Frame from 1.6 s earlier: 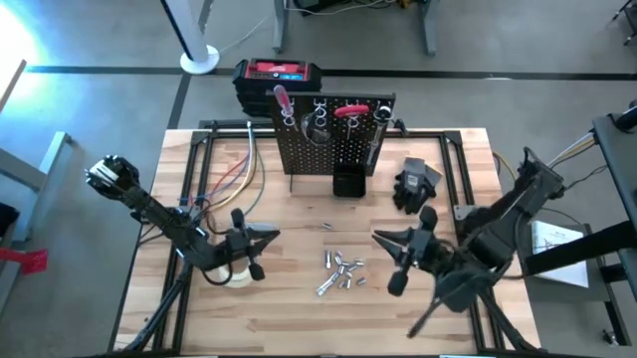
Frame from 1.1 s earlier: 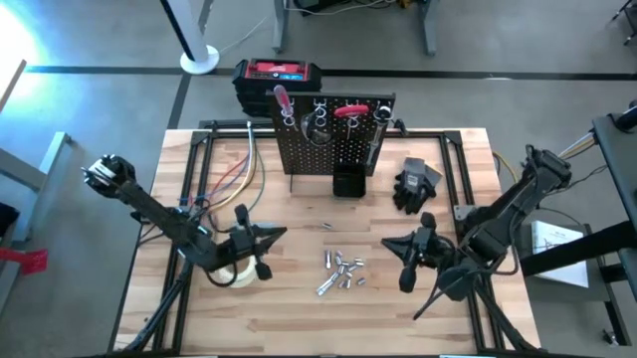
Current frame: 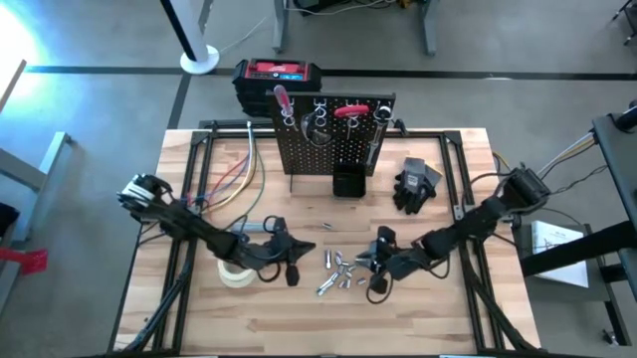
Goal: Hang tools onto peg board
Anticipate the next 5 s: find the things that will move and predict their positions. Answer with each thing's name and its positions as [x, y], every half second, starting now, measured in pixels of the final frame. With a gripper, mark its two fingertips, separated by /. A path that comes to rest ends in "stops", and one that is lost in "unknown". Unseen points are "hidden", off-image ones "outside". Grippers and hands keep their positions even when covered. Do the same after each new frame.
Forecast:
small chrome socket: [325, 226] [325, 226] [325, 226] [327, 230] [328, 236] [328, 243] [326, 248] stops
robot's left gripper: [315, 246]/[315, 246] [312, 236]/[312, 238] [320, 218]/[322, 224] [328, 220]/[330, 231] [328, 225]/[328, 225] [318, 213]/[318, 213] [321, 215]/[321, 215] [329, 222]/[329, 222] [325, 226]/[325, 226] [319, 233]/[319, 233] [285, 229]/[286, 232]
robot's right gripper: [357, 262]/[357, 258] [357, 255]/[360, 244] [362, 251]/[364, 244] [365, 227]/[368, 222] [371, 224]/[371, 224] [378, 184]/[378, 184] [392, 194]/[392, 193] [385, 202]/[385, 202] [369, 234]/[369, 233] [356, 218]/[356, 218] [359, 230]/[359, 230]

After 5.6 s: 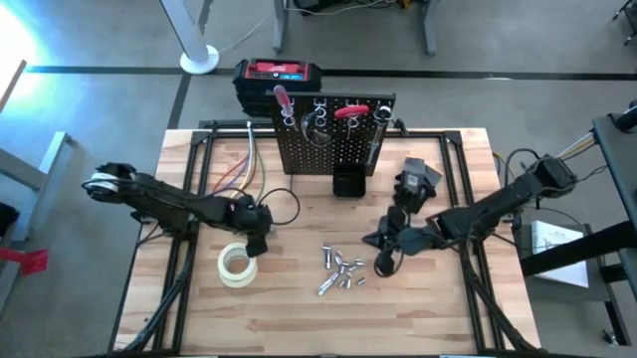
flat grey tool: hidden hidden hidden [309, 209] [330, 201] [317, 197] [304, 196] [304, 196] [328, 199] [348, 201] [350, 198]
robot's left gripper: [261, 222]/[264, 234] [258, 225]/[260, 232] [273, 222]/[275, 228] [310, 202]/[312, 209] [333, 196]/[335, 204] [321, 187]/[323, 195] [307, 186]/[310, 192] [297, 186]/[300, 190] [331, 189]/[334, 194] [354, 191]/[357, 199] [357, 193]/[358, 201]
robot's right gripper: [362, 240]/[362, 239] [365, 246]/[365, 246] [368, 249]/[368, 249] [373, 251]/[373, 251] [383, 259]/[383, 259] [388, 258]/[388, 258] stops

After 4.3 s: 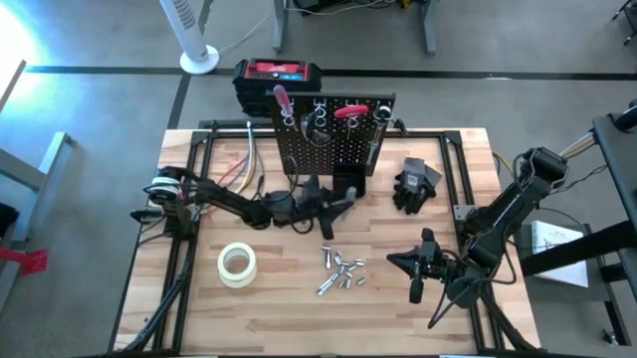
flat grey tool: [347, 203] [349, 199] [351, 196] [349, 192] [347, 187] stops
robot's left gripper: [351, 195]/[353, 201] [357, 194]/[358, 203] [357, 190]/[358, 198] [355, 187]/[355, 196] [351, 180]/[352, 191] [342, 185]/[342, 197] [335, 190]/[335, 203] [337, 190]/[337, 203] [342, 201]/[341, 209] [360, 202]/[360, 208] [332, 195]/[332, 200]

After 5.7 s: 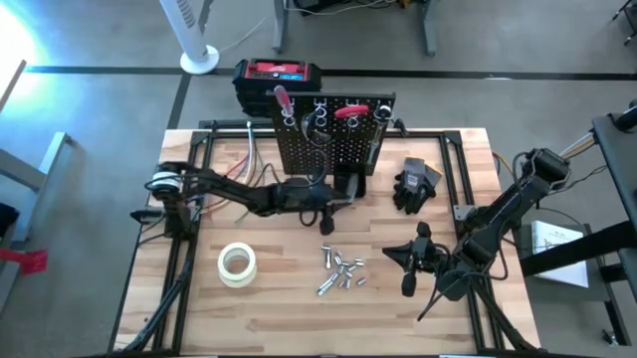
chrome socket extension: [326, 285] [326, 285] [326, 285] [326, 285] [326, 285] [326, 285] hidden hidden [333, 197] hidden hidden
robot's left gripper: [349, 197]/[350, 202] [361, 195]/[362, 200] [333, 215]/[333, 220] [318, 247]/[317, 254] [326, 276]/[327, 285] [322, 278]/[324, 288] [321, 277]/[321, 282] [318, 249]/[319, 255] [336, 195]/[338, 200] [351, 177]/[353, 180] [348, 171]/[354, 178]

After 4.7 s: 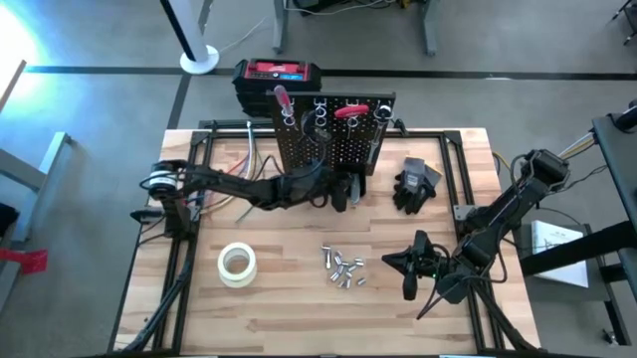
long chrome socket: [327, 260] [327, 260] [327, 260] [327, 260] hidden hidden hidden hidden [335, 216] [337, 212] [338, 205]
robot's left gripper: [351, 175]/[354, 178] [346, 171]/[354, 179] [329, 207]/[332, 217] [324, 241]/[323, 251] [324, 246]/[329, 254] [329, 255]/[336, 261] [324, 258]/[328, 266] [326, 252]/[328, 257] [328, 210]/[331, 214] [339, 175]/[343, 179] [346, 171]/[350, 174]

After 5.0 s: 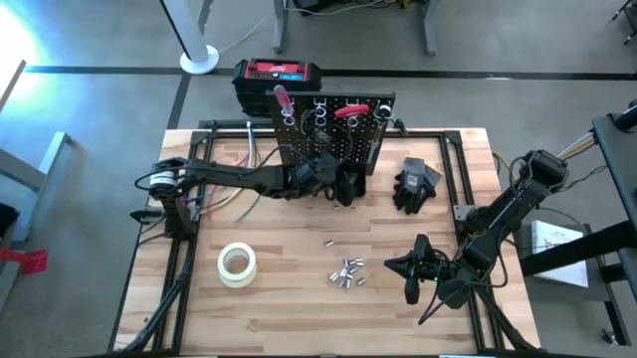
robot's left gripper: [346, 171]/[350, 174] [347, 176]/[351, 179] [343, 170]/[353, 176] [330, 193]/[337, 204] [325, 196]/[329, 204] [326, 182]/[329, 190] [326, 188]/[327, 194] [333, 184]/[336, 190] [334, 186]/[337, 192] [322, 214]/[324, 221] [327, 235]/[329, 244]
robot's right gripper: [385, 263]/[385, 263] [386, 263]/[386, 263] [386, 263]/[386, 263] [386, 264]/[386, 264] [386, 264]/[386, 264] [386, 264]/[386, 264] [386, 264]/[386, 264] [385, 236]/[385, 236] [383, 240]/[383, 240] [384, 244]/[384, 244] [381, 247]/[381, 247]

